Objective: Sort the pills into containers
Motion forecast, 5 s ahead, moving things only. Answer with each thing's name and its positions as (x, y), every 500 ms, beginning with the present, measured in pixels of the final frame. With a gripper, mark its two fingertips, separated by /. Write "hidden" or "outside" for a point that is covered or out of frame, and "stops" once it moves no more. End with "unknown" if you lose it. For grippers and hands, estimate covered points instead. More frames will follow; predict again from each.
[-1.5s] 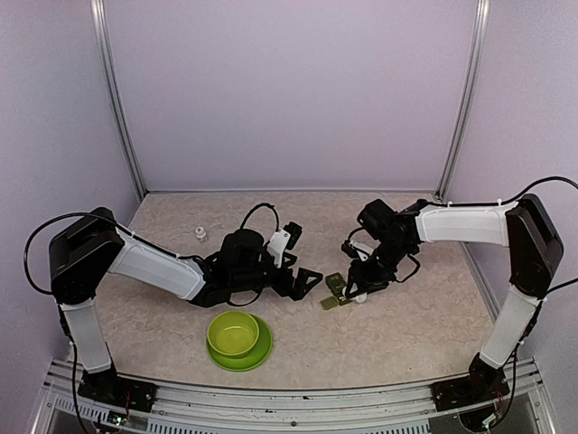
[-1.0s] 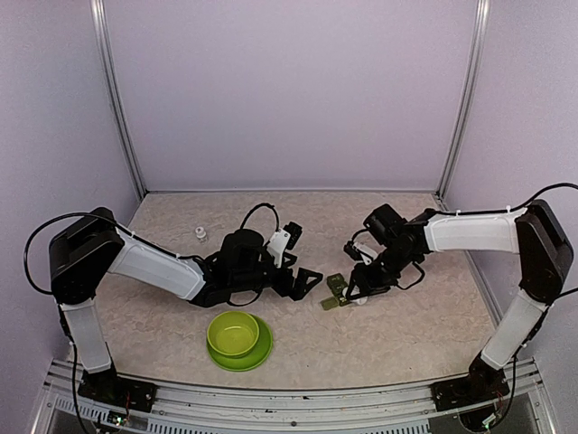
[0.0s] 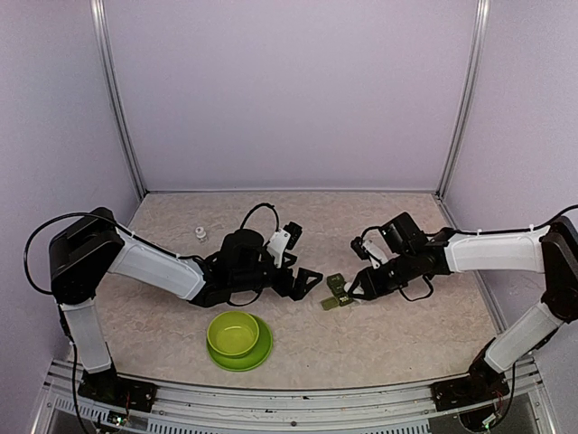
white pill bottle: (355, 292) (356, 293) (360, 291) (371, 281) (396, 259) (420, 251) (422, 251) (423, 251) (421, 253) (411, 260) (398, 269)
robot's left gripper: (296, 260)/(321, 277) (296, 260)/(321, 277) (296, 259)/(321, 277) (292, 257)/(318, 274) (282, 253)/(309, 268) (280, 261)/(306, 274) (275, 274)/(296, 284) (279, 277)/(294, 285) (284, 280)/(292, 284) (296, 272)/(303, 277) (329, 265)/(335, 270)
robot's right gripper: (350, 294)/(358, 292) (348, 298)/(356, 294) (352, 296)/(360, 291) (359, 286)/(366, 279) (385, 265)/(393, 256) (412, 255)/(421, 245) (412, 256)/(421, 247) (413, 256)/(422, 247) (413, 257)/(421, 247) (396, 271)/(403, 260) (388, 277)/(395, 265)

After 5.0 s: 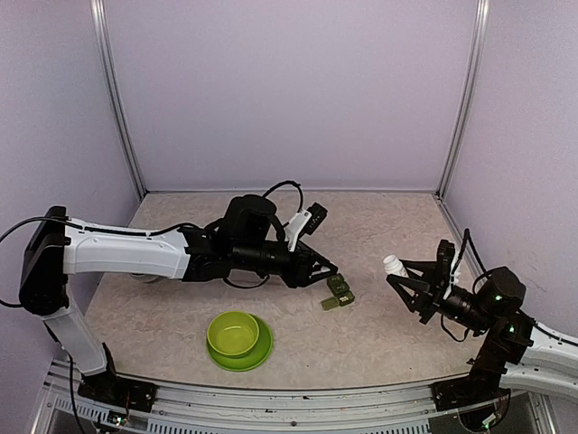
white pill bottle: (397, 269) (383, 273) (377, 275) (376, 275) (376, 271) (376, 267) (375, 265) (373, 260) (373, 256) (367, 257) (359, 263)
white bottle cap: hidden (350, 259) (360, 260) (361, 261) (362, 257) (364, 253) (364, 253) (365, 251) (367, 247) (360, 249) (350, 256)
robot's left gripper: (329, 265)/(335, 270) (351, 256)/(356, 260) (362, 256)/(367, 260) (364, 257)/(369, 261) (363, 254)/(369, 257) (367, 249)/(373, 252) (365, 251)/(372, 253) (364, 257)/(376, 263) (348, 251)/(370, 264) stops
robot's right gripper: (388, 277)/(395, 265) (374, 281)/(380, 269) (367, 282)/(372, 269) (366, 281)/(372, 267) (363, 276)/(369, 263) (368, 270)/(375, 257) (364, 270)/(371, 258) (362, 269)/(369, 257) (367, 265)/(373, 253) (357, 268)/(364, 257) (349, 270)/(356, 259)

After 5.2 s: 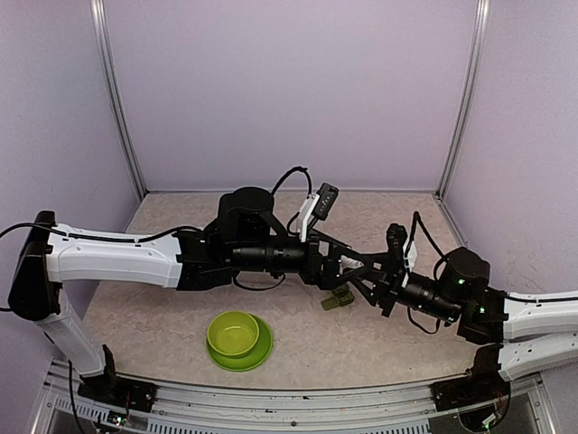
white pill bottle: (356, 266) (346, 269) (357, 256) (350, 265) (345, 268) (357, 265) (364, 268) (365, 270) (362, 271) (360, 278) (356, 289)
white bottle cap: (347, 259) (338, 264) (350, 249) (342, 258) (338, 263) (349, 258) (357, 261) (357, 262) (354, 264) (353, 271) (351, 280)
robot's left gripper: (351, 251)/(372, 265) (352, 248)/(374, 262) (350, 243)/(372, 258) (344, 247)/(368, 261) (343, 250)/(366, 265) (345, 244)/(365, 253) (341, 254)/(359, 260) (347, 267)/(359, 270) (349, 264)/(357, 267) (351, 264)/(356, 267) (352, 280)/(354, 287)
robot's right gripper: (345, 271)/(352, 260) (330, 278)/(337, 266) (356, 259)/(364, 248) (341, 268)/(350, 257) (327, 275)/(334, 264) (348, 275)/(356, 263) (355, 275)/(363, 262) (354, 277)/(362, 264) (350, 280)/(357, 266) (352, 280)/(359, 266) (350, 297)/(354, 286)

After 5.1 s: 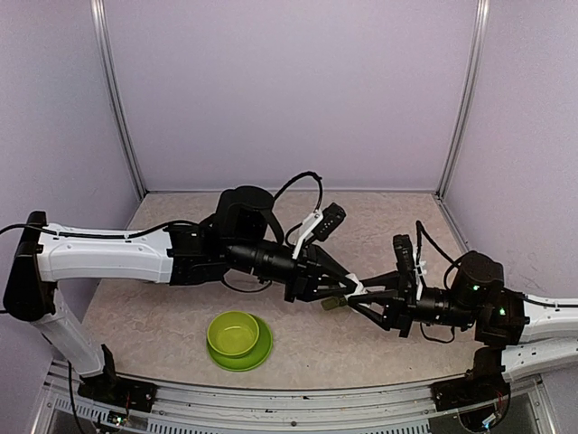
white pill bottle: (356, 290) (350, 300) (334, 285) (297, 256) (255, 250) (221, 252) hidden hidden (199, 257) hidden hidden
white bottle cap: (351, 281) (346, 289) (328, 275) (292, 248) (251, 243) hidden hidden hidden hidden hidden hidden
robot's left gripper: (352, 281)/(354, 289) (351, 289)/(352, 298) (330, 270)/(332, 278) (289, 243)/(295, 248) (243, 241)/(251, 243) (212, 243)/(220, 244) (193, 246)/(201, 247) (192, 251)/(200, 251) (185, 248)/(204, 248) (192, 233)/(226, 235) (256, 259)/(287, 265)
robot's right gripper: (350, 298)/(353, 288) (349, 307)/(350, 297) (380, 287)/(388, 272) (377, 290)/(396, 277) (369, 294)/(396, 281) (368, 297)/(395, 284) (366, 301)/(393, 289) (364, 302)/(392, 289) (364, 303)/(392, 290) (364, 303)/(391, 291) (369, 294)/(398, 290)

